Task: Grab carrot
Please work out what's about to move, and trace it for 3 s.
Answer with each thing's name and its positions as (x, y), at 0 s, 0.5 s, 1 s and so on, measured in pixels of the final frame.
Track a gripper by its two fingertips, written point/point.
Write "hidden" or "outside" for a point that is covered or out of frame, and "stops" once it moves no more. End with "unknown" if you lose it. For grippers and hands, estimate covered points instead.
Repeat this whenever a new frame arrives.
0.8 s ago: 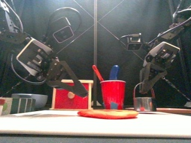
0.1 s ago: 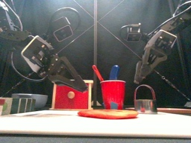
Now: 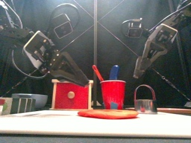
left gripper: (86, 87)/(89, 83) (87, 58)/(90, 55) (80, 45)/(82, 42) (79, 48)/(81, 44) (79, 48)/(81, 45) (82, 50)/(83, 47) (83, 52)/(85, 48)
right gripper: (133, 77)/(138, 78) (128, 50)/(131, 53) (129, 48)/(133, 51) (131, 52)/(134, 54) (148, 54)/(152, 56) outside outside

